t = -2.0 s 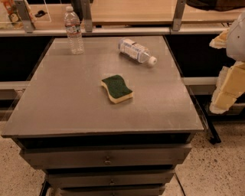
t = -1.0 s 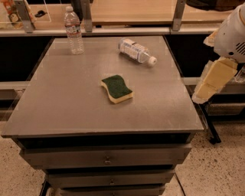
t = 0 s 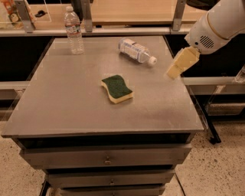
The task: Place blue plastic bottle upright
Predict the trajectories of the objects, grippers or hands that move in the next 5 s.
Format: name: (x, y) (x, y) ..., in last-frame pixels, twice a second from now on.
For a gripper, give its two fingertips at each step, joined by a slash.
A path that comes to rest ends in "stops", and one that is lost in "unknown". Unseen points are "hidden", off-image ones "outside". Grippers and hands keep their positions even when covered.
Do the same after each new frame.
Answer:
robot gripper: (169, 78)/(167, 74) (163, 76)/(161, 73) (157, 75)/(155, 72) (140, 70)/(139, 66) (123, 65)/(123, 60) (121, 61)/(123, 55) (123, 58)/(126, 50) (127, 56)/(130, 48) (129, 56)/(132, 48) stops

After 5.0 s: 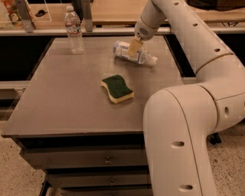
clear bottle with blue-white label: (134, 53) (132, 52) (132, 50) (136, 41) (137, 38) (137, 37) (138, 34) (138, 34) (138, 33) (143, 29) (145, 26)
robot gripper: (130, 56)/(134, 49) (130, 55)/(133, 48) (130, 53)/(132, 46) (135, 45)/(134, 38) (138, 43)/(134, 33) (139, 43)/(132, 31) (140, 41)/(131, 28) (138, 40)/(132, 31) (130, 29)/(140, 39) (133, 27)/(145, 34) (135, 27)/(146, 31)

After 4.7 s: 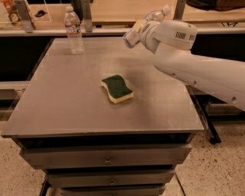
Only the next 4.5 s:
clear bottle with blue-white label: (145, 28) (145, 26) (146, 26) (146, 28) (146, 31) (145, 32) (143, 36) (138, 40) (128, 42) (109, 56)
robot gripper: (134, 26)/(146, 33) (135, 28)/(147, 30) (136, 32)/(147, 30) (137, 37)/(148, 32) (137, 41)/(147, 36) (136, 42)/(147, 37) (134, 44)/(145, 40) (130, 49)/(143, 43) (122, 53)/(142, 43) (128, 50)/(148, 43)

